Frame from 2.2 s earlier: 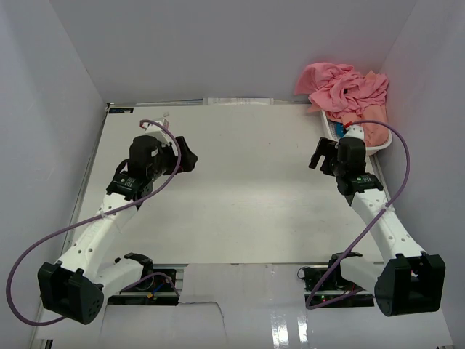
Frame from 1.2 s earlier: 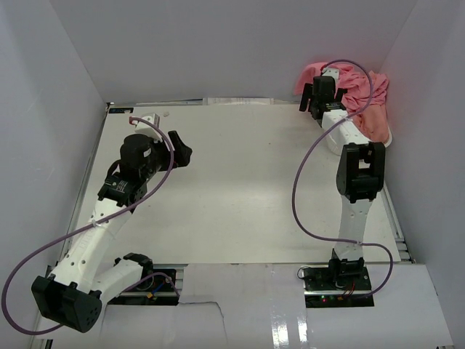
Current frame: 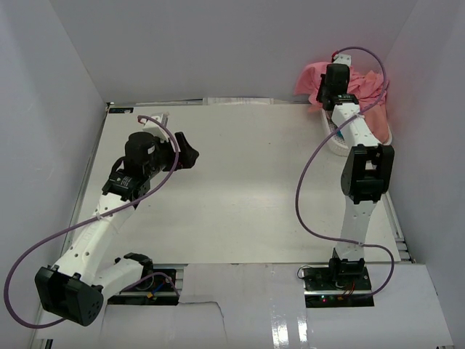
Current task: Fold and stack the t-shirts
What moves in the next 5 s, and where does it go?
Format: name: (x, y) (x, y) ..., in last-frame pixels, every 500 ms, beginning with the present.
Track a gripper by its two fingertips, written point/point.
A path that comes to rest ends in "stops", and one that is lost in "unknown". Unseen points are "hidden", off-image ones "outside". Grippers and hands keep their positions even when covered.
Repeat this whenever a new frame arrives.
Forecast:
pink t-shirt: (339, 86) (275, 131) (223, 213) (232, 207) (235, 206) (235, 206) (235, 206) (237, 203) (240, 196) (232, 206) (232, 206)
robot's left gripper: (176, 154)/(198, 153) (175, 154)/(197, 152) (164, 151)/(187, 147) (168, 155)/(190, 152) (169, 156)/(192, 153) (169, 157)/(192, 153) (169, 157)/(192, 153) (169, 157)/(192, 154) (172, 160)/(195, 157) (187, 174)/(206, 172) (188, 177)/(207, 176)
robot's right gripper: (325, 94)/(325, 94) (252, 130)/(252, 130) (275, 148)/(275, 148) (288, 144)/(311, 142) (274, 177)/(287, 173) (268, 181)/(278, 177) (270, 177)/(275, 175) (269, 173)/(269, 173) (269, 122)/(269, 122) (311, 123)/(314, 123) (273, 176)/(286, 174)

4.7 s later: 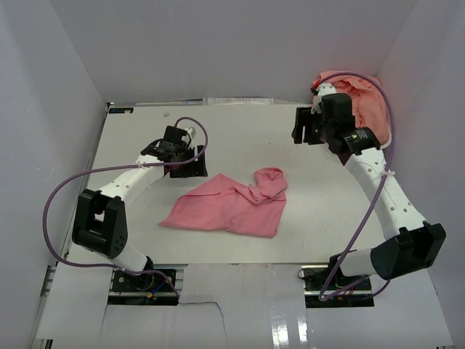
pink t-shirt: (232, 206) (232, 206) (232, 206) (232, 199) (231, 193) (230, 191) (230, 191) (230, 191) (230, 191) (230, 191) (234, 185)
robot's right gripper: (293, 134)/(310, 133) (271, 178)/(283, 176) (270, 175)/(284, 173) (269, 168)/(269, 168) (266, 140)/(276, 140) (266, 154)/(280, 155) (267, 149)/(276, 151) (267, 155)/(268, 156) (268, 155)/(272, 156) (270, 157)/(270, 157) (270, 117)/(270, 117)

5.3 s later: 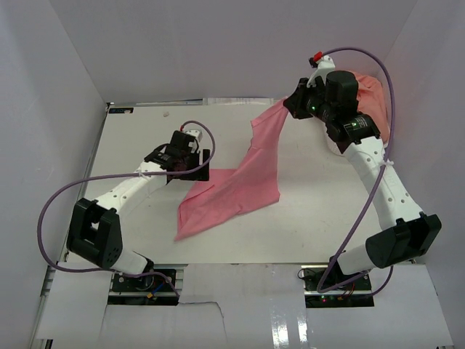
pink t-shirt: (239, 178) (239, 186) (240, 193) (240, 196) (240, 196) (240, 196) (240, 196) (240, 196) (240, 195) (239, 195) (234, 175)
robot's left gripper: (189, 176)/(209, 177) (195, 186)/(215, 191) (197, 182)/(217, 188) (203, 178)/(219, 184) (207, 178)/(220, 184) (206, 181)/(218, 185) (207, 184)/(215, 187) (208, 184)/(215, 187) (211, 183)/(214, 184) (212, 183)/(212, 183) (186, 135)/(186, 135)
robot's right gripper: (285, 102)/(285, 102) (312, 130)/(312, 130) (317, 183)/(317, 183) (314, 193)/(314, 193) (314, 193)/(314, 193) (314, 193)/(314, 193) (314, 192)/(314, 192) (314, 193)/(314, 193) (313, 193)/(313, 193) (313, 193)/(313, 193) (310, 148)/(310, 148)

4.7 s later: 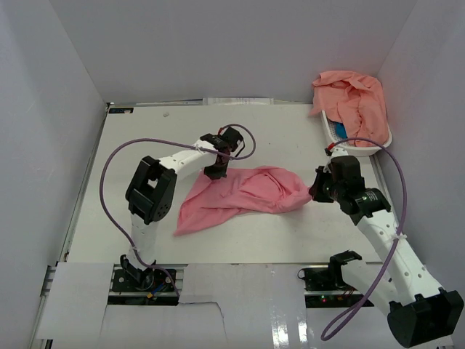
pink t-shirt: (238, 194) (230, 160) (221, 143) (208, 180) (212, 183) (217, 186) (218, 186) (218, 186) (218, 186) (224, 186) (223, 193)
robot's left gripper: (212, 177)/(212, 177) (159, 122)/(159, 122) (150, 107)/(150, 107) (154, 118)/(154, 118) (156, 128)/(156, 128) (159, 158)/(159, 158) (161, 167)/(161, 167) (160, 169)/(160, 169) (159, 169)/(159, 169) (153, 165)/(153, 165) (147, 160)/(147, 160)
robot's right gripper: (311, 191)/(311, 191) (309, 123)/(309, 123) (311, 103)/(311, 103) (276, 222)/(284, 220) (243, 177)/(258, 171) (205, 151)/(214, 147) (189, 158)/(197, 154) (187, 158)/(192, 155) (199, 157)/(199, 157) (234, 120)/(234, 120) (242, 172)/(242, 172)

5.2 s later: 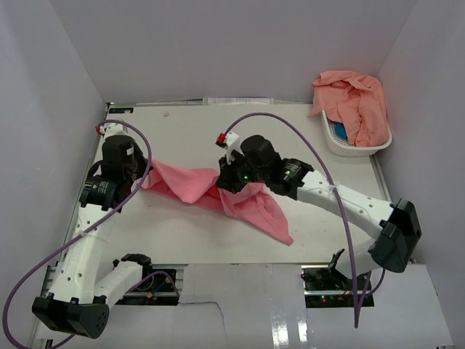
pink t-shirt: (221, 196) (217, 203) (214, 211) (213, 212) (213, 212) (213, 212) (213, 212) (214, 204) (218, 173) (254, 164) (277, 186)
robot's left gripper: (146, 161)/(146, 161) (146, 163)/(146, 163) (146, 163)/(146, 163) (147, 166)/(147, 166) (147, 166)/(147, 166) (147, 166)/(147, 166) (147, 166)/(147, 166) (152, 163)/(152, 163) (159, 116)/(159, 116) (129, 121)/(129, 121) (114, 131)/(114, 131)
robot's right gripper: (217, 183)/(217, 183) (207, 219)/(207, 219) (196, 241)/(197, 240) (206, 251)/(214, 238) (216, 267)/(223, 255) (212, 268)/(220, 256) (217, 263)/(217, 263) (242, 188)/(242, 188) (264, 96)/(264, 96) (326, 103)/(326, 103) (392, 116)/(392, 116)

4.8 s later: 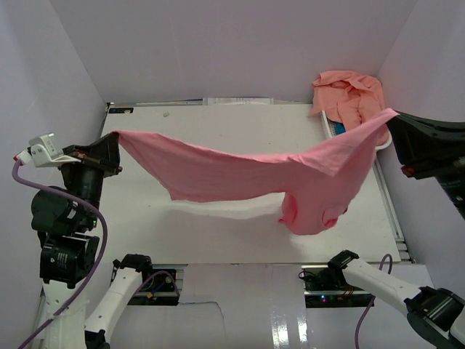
pink t-shirt: (276, 173) (278, 200) (281, 227) (257, 226) (249, 139) (240, 99) (235, 123) (234, 156) stops
robot's left gripper: (116, 130)/(116, 130) (102, 131)/(102, 131) (65, 142)/(65, 142) (118, 124)/(118, 124) (155, 90)/(155, 90) (154, 85)/(154, 85) (169, 171)/(169, 171) (163, 191)/(163, 191) (156, 193)/(156, 193) (156, 194)/(156, 194) (160, 185)/(160, 185)
robot's right gripper: (383, 107)/(383, 107) (394, 121)/(394, 121) (453, 187)/(453, 187) (380, 108)/(380, 108) (321, 50)/(321, 50) (323, 62)/(323, 62) (299, 167)/(299, 167) (292, 221)/(292, 221) (303, 214)/(303, 214) (302, 198)/(302, 198) (301, 173)/(301, 173)

